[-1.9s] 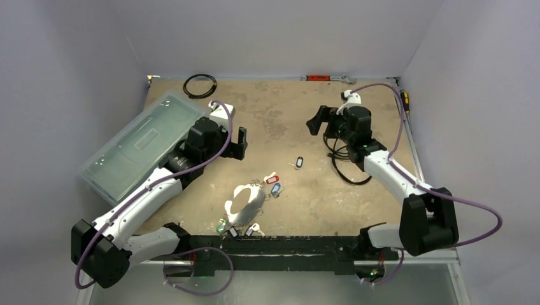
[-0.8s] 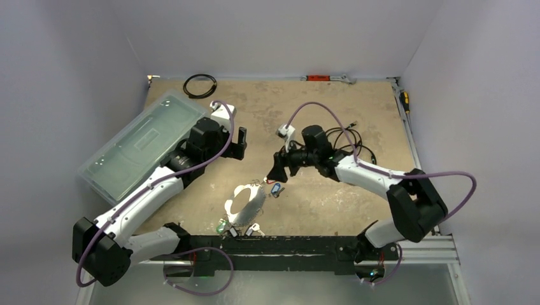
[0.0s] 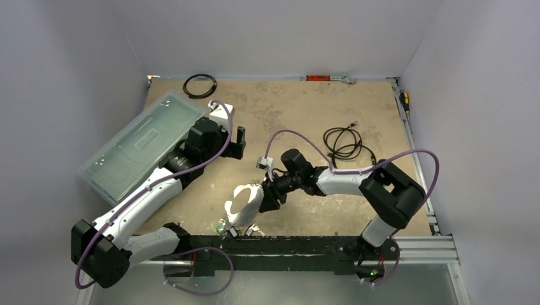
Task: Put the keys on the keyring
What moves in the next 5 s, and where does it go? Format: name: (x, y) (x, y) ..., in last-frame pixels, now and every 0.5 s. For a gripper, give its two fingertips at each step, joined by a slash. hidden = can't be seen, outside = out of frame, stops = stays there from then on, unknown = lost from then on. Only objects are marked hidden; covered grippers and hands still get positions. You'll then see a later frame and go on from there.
large metal keyring with tagged keys: (246, 205) (246, 205) (241, 205) (240, 204) (238, 204) (239, 203) (249, 199) (261, 189) (265, 177) (268, 165) (267, 165)
robot's left gripper: (220, 136)/(244, 143) (220, 136)/(244, 143) (220, 136)/(244, 143) (220, 136)/(244, 143) (220, 135)/(244, 142) (220, 135)/(244, 142) (220, 134)/(244, 141) (227, 120)/(251, 132) (238, 117)/(253, 138) (252, 137)/(255, 154) (263, 142)/(264, 151)
robot's right gripper: (259, 210)/(261, 204) (259, 212)/(263, 205) (257, 212)/(259, 207) (256, 215)/(258, 212) (253, 212)/(255, 209) (256, 207)/(256, 207) (266, 196)/(266, 196) (261, 175)/(261, 175) (265, 162)/(265, 162) (274, 147)/(274, 147) (273, 150)/(273, 150)

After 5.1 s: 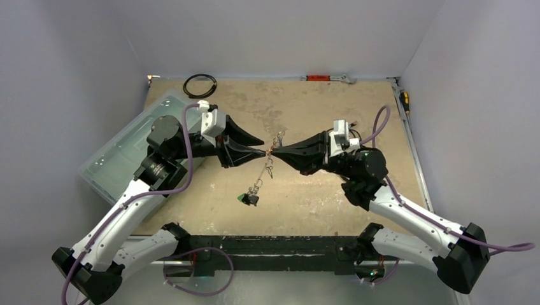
large metal keyring with tagged keys: (266, 166) (268, 163) (272, 162) (277, 173) (282, 185) (282, 185) (282, 185) (283, 183) (284, 179) (281, 171) (281, 173)
robot's left gripper: (265, 143)/(265, 152) (266, 147)/(266, 153) (269, 148)/(269, 150) (267, 143)/(267, 145) (247, 129)/(262, 142) (240, 136)/(258, 147) (240, 136)/(258, 147) (240, 136)/(258, 147) (240, 136)/(257, 147) (247, 134)/(263, 154) (259, 133)/(268, 161)
robot's right gripper: (272, 150)/(272, 149) (270, 148)/(270, 148) (270, 146)/(270, 146) (274, 151)/(279, 136) (284, 140)/(295, 133) (296, 167)/(306, 168) (293, 174)/(298, 176) (293, 175)/(293, 175) (295, 166)/(295, 166) (289, 161)/(289, 161) (291, 157)/(291, 157)

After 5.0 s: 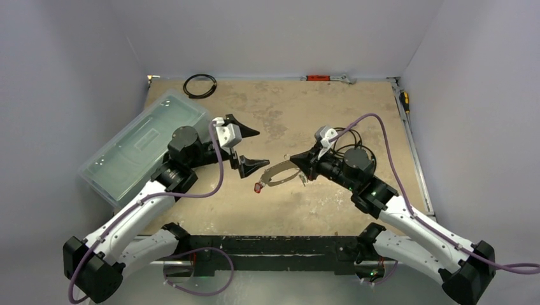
robot's left gripper: (260, 133)/(269, 161) (281, 139)/(285, 163) (285, 147)/(288, 162) (284, 148)/(286, 163) (283, 147)/(285, 158) (283, 153)/(283, 154) (280, 158)/(280, 160) (276, 164)/(276, 165) stops
robot's right gripper: (291, 157)/(291, 157) (289, 153)/(289, 153) (290, 149)/(290, 149) (287, 151)/(287, 151) (285, 151)/(285, 151) (284, 152)/(285, 150) (291, 158)/(303, 140) (284, 162)/(290, 147) (280, 168)/(283, 153) (277, 169)/(277, 160) (277, 164)/(277, 164)

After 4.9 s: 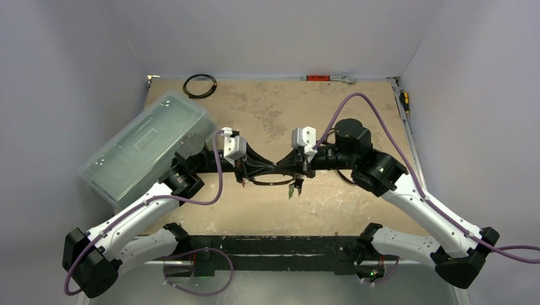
large metal keyring with tagged keys: (273, 175) (273, 169) (273, 157) (265, 167) (268, 172) (271, 175) (274, 174) (273, 174) (275, 178) (269, 167) (261, 151)
robot's left gripper: (276, 165)/(276, 167) (273, 157)/(275, 167) (271, 152)/(271, 153) (262, 143)/(268, 157) (271, 154)/(274, 170) (274, 158)/(275, 171) (275, 169)/(276, 171) (273, 170)/(274, 171) (271, 174)/(271, 176) (265, 161)/(265, 163) (257, 145)/(257, 146)
robot's right gripper: (276, 164)/(276, 164) (278, 157)/(278, 157) (278, 148)/(278, 148) (271, 151)/(271, 151) (270, 159)/(270, 159) (271, 165)/(271, 165) (269, 165)/(269, 165) (267, 160)/(273, 150) (295, 144)/(305, 131) (293, 126)/(312, 122) (285, 153)/(301, 153)

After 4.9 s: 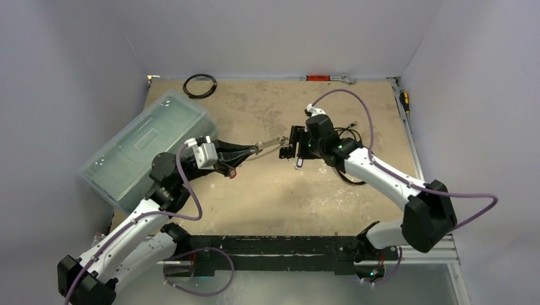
key with black tag: (299, 163) (299, 163) hidden hidden hidden hidden hidden (294, 149) (287, 152) (278, 161) (271, 168)
robot's left gripper: (257, 146)/(257, 147) (256, 144)/(257, 146) (256, 145)/(257, 146) (257, 146)/(257, 148) (257, 147)/(258, 148) (257, 147)/(258, 148) (258, 147)/(258, 149) (256, 147)/(256, 148) (253, 143)/(254, 145) (255, 145)/(255, 147) (260, 157)/(260, 158)
robot's right gripper: (286, 151)/(302, 151) (290, 162)/(301, 164) (291, 162)/(296, 162) (293, 163)/(298, 164) (294, 162)/(300, 163) (295, 164)/(298, 165) (295, 164)/(295, 164) (290, 142)/(290, 142) (292, 140)/(292, 140) (280, 156)/(280, 156) (274, 162)/(274, 162)

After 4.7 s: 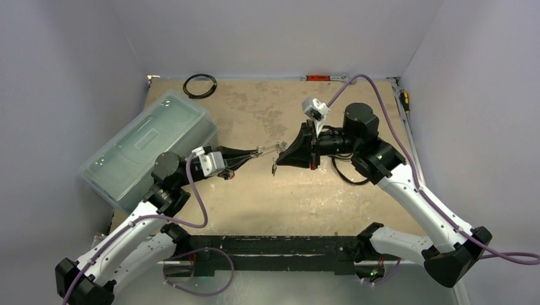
large metal keyring with tagged keys: (257, 154) (260, 159) (261, 161) (261, 161) (261, 160) (260, 158) (258, 154) (257, 147) stops
key with black tag: (274, 168) (268, 169) (263, 168) (262, 167) (260, 170) (257, 169) (253, 163) (246, 156) (247, 159) (241, 159) (241, 162)
robot's left gripper: (257, 151)/(258, 152) (261, 158)/(262, 159) (262, 158)/(262, 159) (262, 158)/(262, 159) (261, 158)/(262, 159) (260, 155)/(260, 156) (255, 150)/(256, 151) (250, 142)/(251, 143) (249, 142)/(250, 143) (239, 143)/(240, 144) (243, 143)/(244, 145)
robot's right gripper: (277, 160)/(277, 160) (271, 163)/(271, 163) (266, 160)/(266, 160) (265, 160)/(265, 160) (262, 164)/(262, 164) (252, 160)/(252, 160) (243, 150)/(243, 150) (234, 140)/(234, 140) (225, 146)/(228, 137) (269, 150)/(271, 131) (252, 163)/(252, 148)

